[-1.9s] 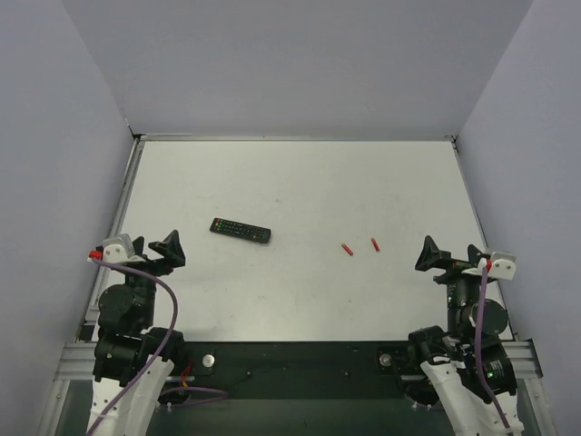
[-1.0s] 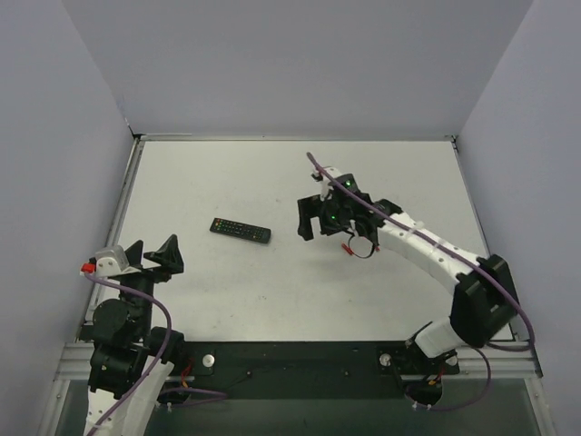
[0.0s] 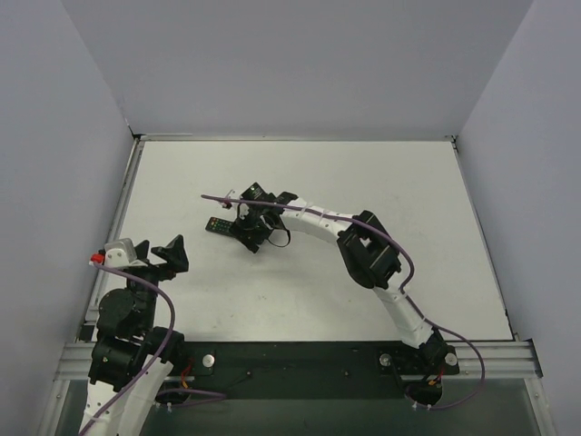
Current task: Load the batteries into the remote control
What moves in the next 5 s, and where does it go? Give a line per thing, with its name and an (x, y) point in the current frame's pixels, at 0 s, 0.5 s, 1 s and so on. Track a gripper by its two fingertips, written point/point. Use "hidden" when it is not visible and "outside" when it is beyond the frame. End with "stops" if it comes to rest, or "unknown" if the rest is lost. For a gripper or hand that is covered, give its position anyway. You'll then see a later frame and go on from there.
black remote control: (236, 230) (241, 238) (253, 225) (238, 232) (235, 234) (234, 237) (231, 239) (232, 243) (237, 239) (255, 220) (247, 226)
robot's left gripper: (147, 241)/(180, 235) (155, 240)/(188, 235) (201, 234)/(224, 238) (226, 224)/(240, 230) (232, 223)/(240, 225) (233, 227)/(237, 226) (223, 230)/(232, 225) (223, 235)/(233, 229) (223, 233)/(236, 228) (228, 221)/(240, 228) (240, 218)/(244, 230)
robot's right gripper: (249, 248)/(263, 228) (257, 254)/(264, 246) (266, 251)/(272, 248) (256, 260)/(259, 257) (256, 265)/(257, 262) (255, 267)/(258, 262) (256, 277)/(269, 256) (245, 276)/(253, 262) (254, 269)/(257, 264) (269, 258)/(270, 255) (263, 266)/(264, 263)

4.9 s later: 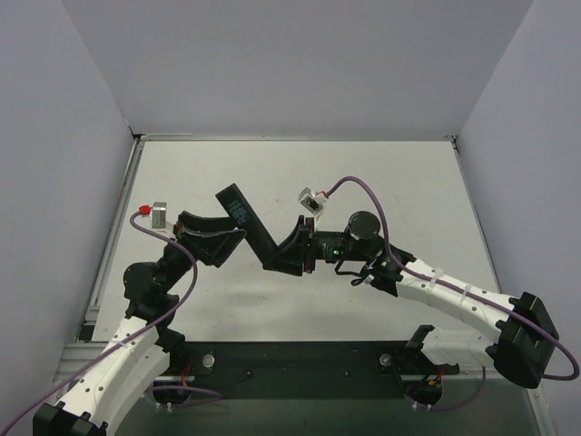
black remote control: (248, 225) (242, 233) (237, 239) (230, 236) (235, 245) (236, 249) stops
black battery cover: (264, 248) (260, 255) (256, 262) (245, 258) (241, 268) (241, 271) stops
robot's left gripper: (239, 218)/(245, 229) (240, 219)/(243, 229) (240, 223)/(241, 226) (233, 220)/(236, 222) (240, 232)/(244, 234) (239, 238)/(243, 241) stops
robot's right gripper: (264, 265)/(265, 261) (259, 274)/(259, 271) (257, 276)/(257, 273) (264, 289)/(271, 266) (257, 294)/(260, 254) (240, 308)/(237, 269) (238, 300)/(236, 264) (240, 300)/(239, 271) stops

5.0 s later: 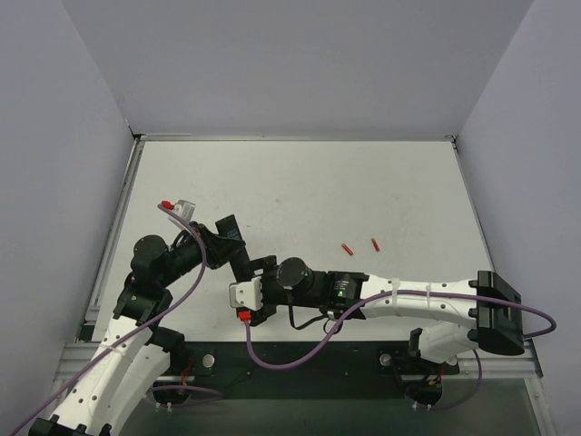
black remote control: (236, 252) (236, 253) (237, 254) (237, 257) (243, 266) (249, 267) (251, 263) (249, 258) stops
black battery cover: (243, 273) (243, 275) hidden hidden (253, 293) (255, 289) (256, 284) (257, 279) (257, 279) (257, 279) (258, 274)
robot's left gripper: (240, 239)/(244, 241) (241, 241)/(245, 243) (240, 244)/(244, 245) (242, 248)/(246, 249) (244, 252)/(248, 252) (251, 255)/(255, 255) (252, 251)/(256, 250) (250, 245)/(254, 244) stops
robot's right gripper: (244, 299)/(242, 271) (243, 301)/(241, 272) (243, 295)/(240, 277) (244, 286)/(244, 281) (254, 291)/(253, 288) (266, 287)/(266, 286) (266, 286)/(274, 273) (255, 279)/(270, 271) (259, 277)/(265, 274) (259, 277)/(262, 275) (263, 274)/(267, 271)

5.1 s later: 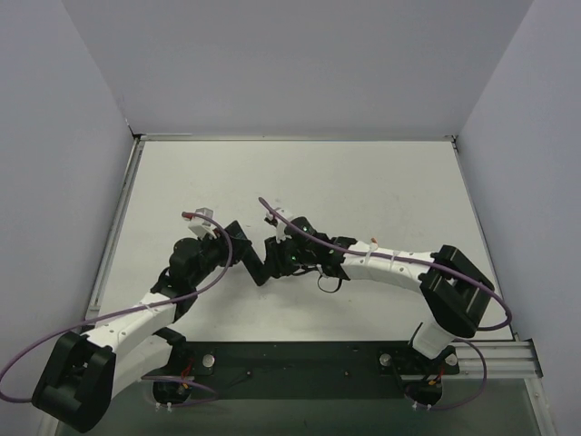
black remote control: (247, 253) (240, 262) (245, 267) (248, 270) (250, 272) (251, 273) (251, 274) (251, 274) (248, 269) (246, 263) (243, 257)
black battery cover: (259, 272) (307, 254) (310, 252) (309, 252) (309, 252) (309, 252) (309, 252) (309, 252) hidden hidden hidden
red and orange battery: hidden hidden (347, 249) (347, 249) (347, 249) (347, 249) (347, 249) (347, 248) (332, 251) (304, 258) (277, 265)
robot's left gripper: (245, 242)/(250, 241) (238, 251)/(243, 250) (244, 253)/(248, 253) (249, 254)/(252, 255) (253, 258)/(255, 260) (254, 259)/(256, 261) (254, 259)/(257, 261) (253, 260)/(256, 262) (249, 259)/(252, 259) (247, 253)/(250, 252) (242, 243)/(243, 242)
robot's right gripper: (266, 270)/(270, 268) (304, 251)/(309, 250) (303, 254)/(320, 249) (343, 241)/(353, 240) (347, 252)/(355, 251) (346, 254)/(353, 253) (349, 242)/(355, 241) (349, 253)/(353, 252) (346, 253)/(347, 253) (320, 253)/(321, 252) (282, 272)/(283, 272)

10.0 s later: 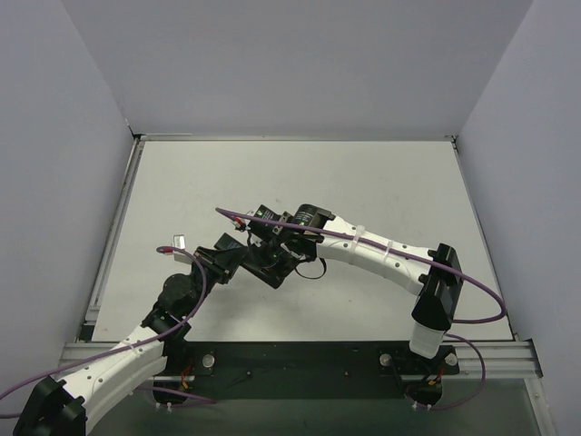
black remote control: (249, 261) (248, 261) (248, 261) (248, 261) (249, 260) (250, 260) (253, 265) (258, 276) stops
red and orange battery: hidden hidden (270, 271) (270, 271) hidden hidden (274, 277) (277, 292) stops
robot's left gripper: (246, 249)/(247, 246) (245, 249)/(246, 246) (245, 249)/(246, 246) (246, 249)/(246, 246) (245, 248)/(245, 245) (246, 247)/(245, 244) (251, 254)/(251, 251) (258, 265)/(259, 262) (263, 267)/(264, 264) stops
robot's right gripper: (276, 278)/(278, 277) (276, 278)/(279, 276) (276, 277)/(278, 275) (275, 275)/(277, 273) (272, 274)/(278, 269) (266, 271)/(283, 253) (291, 273)/(299, 251) (299, 297)/(296, 276) (292, 301)/(287, 287) (288, 306)/(284, 294) (285, 306)/(281, 296)

